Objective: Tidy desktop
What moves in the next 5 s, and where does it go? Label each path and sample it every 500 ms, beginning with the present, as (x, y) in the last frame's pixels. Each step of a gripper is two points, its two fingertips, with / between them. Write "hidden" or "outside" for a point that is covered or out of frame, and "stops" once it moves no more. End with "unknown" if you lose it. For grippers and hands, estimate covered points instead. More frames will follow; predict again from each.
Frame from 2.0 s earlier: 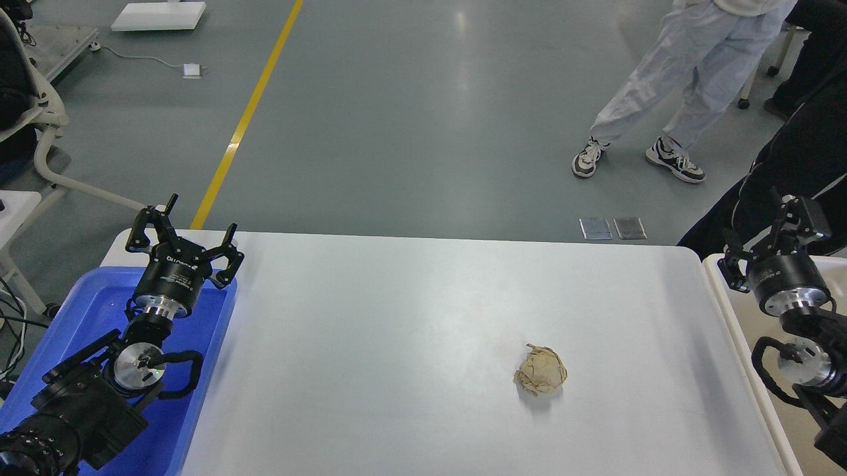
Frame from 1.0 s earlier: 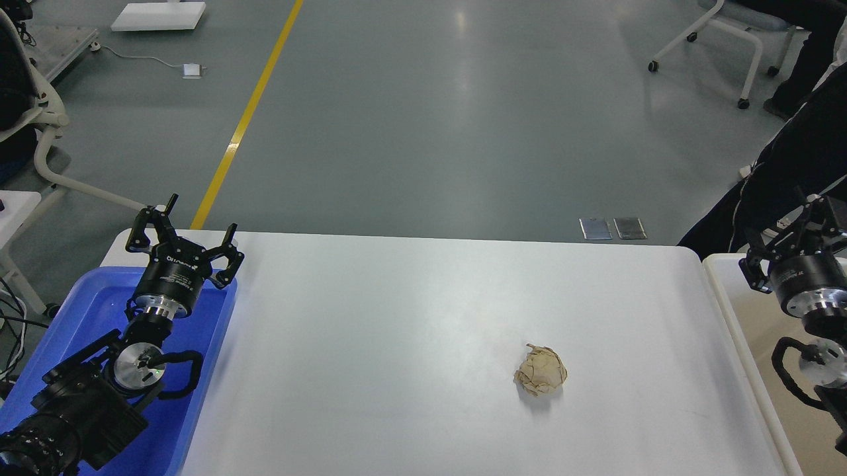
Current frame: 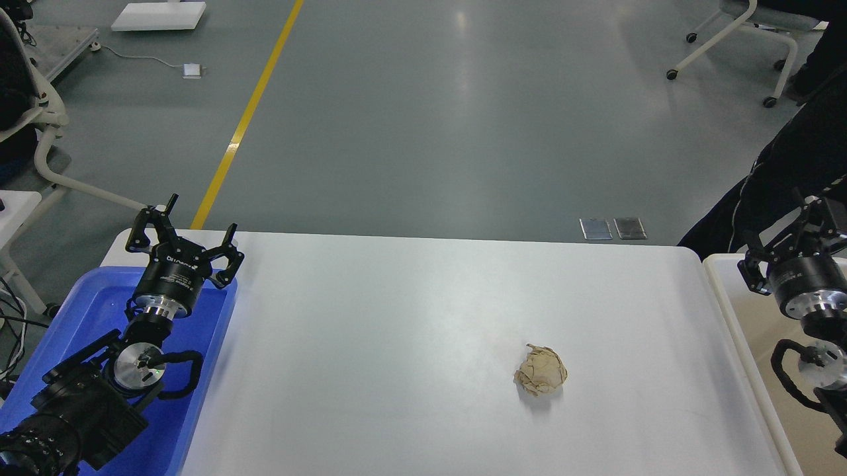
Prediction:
robot's right gripper: (814, 188)/(764, 225) (809, 193)/(760, 230) (737, 170)/(724, 214) (635, 220)/(671, 233) (564, 273)/(598, 260) (519, 309)/(549, 288) (516, 347)/(546, 325) (517, 364)/(547, 342) (515, 366)/(545, 345) (516, 369)/(545, 348) (521, 363)/(533, 354)

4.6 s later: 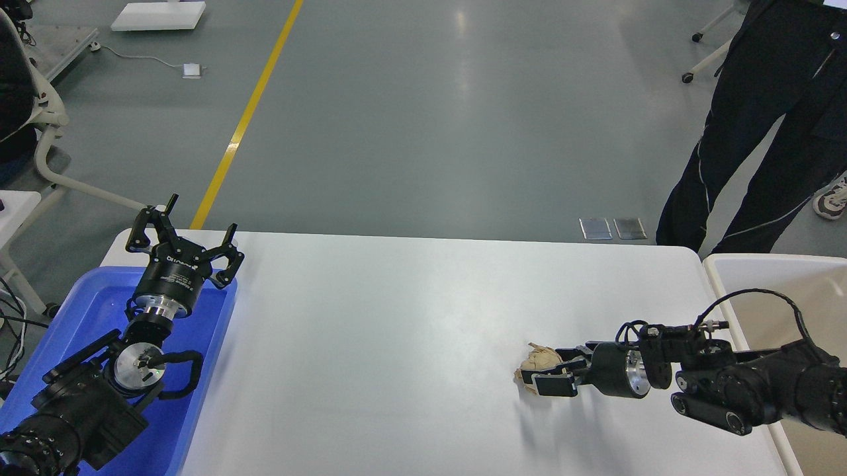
crumpled brown paper ball: (541, 368) (541, 366) (543, 356) (560, 314) (596, 242) (631, 177) hidden hidden hidden hidden (831, 376)
robot's right gripper: (516, 368)/(542, 350) (526, 359)/(527, 358) (529, 353)/(529, 353) (547, 305)/(547, 305) (586, 228)/(586, 228) (625, 159)/(625, 159) (742, 143)/(742, 143) outside outside outside outside

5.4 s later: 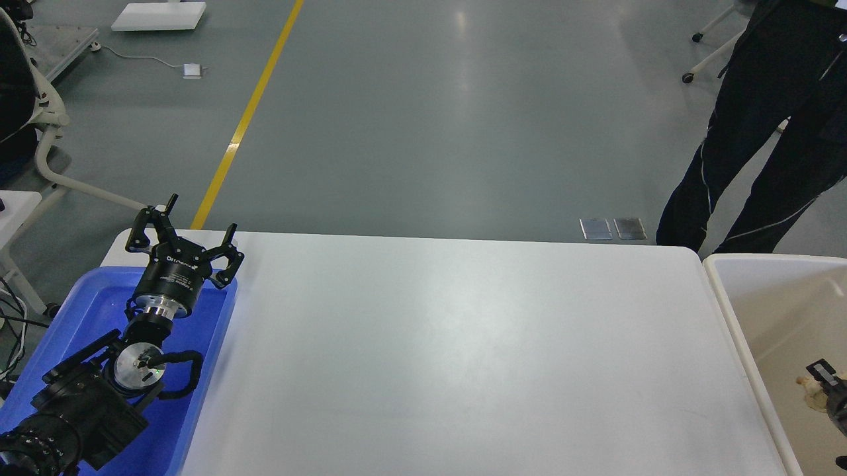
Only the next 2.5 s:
crumpled brown paper ball: (815, 391) (822, 374) hidden hidden hidden hidden
robot's right gripper: (839, 375)/(839, 375) (829, 337)/outside outside outside outside/(807, 116) (822, 61)/(764, 110)

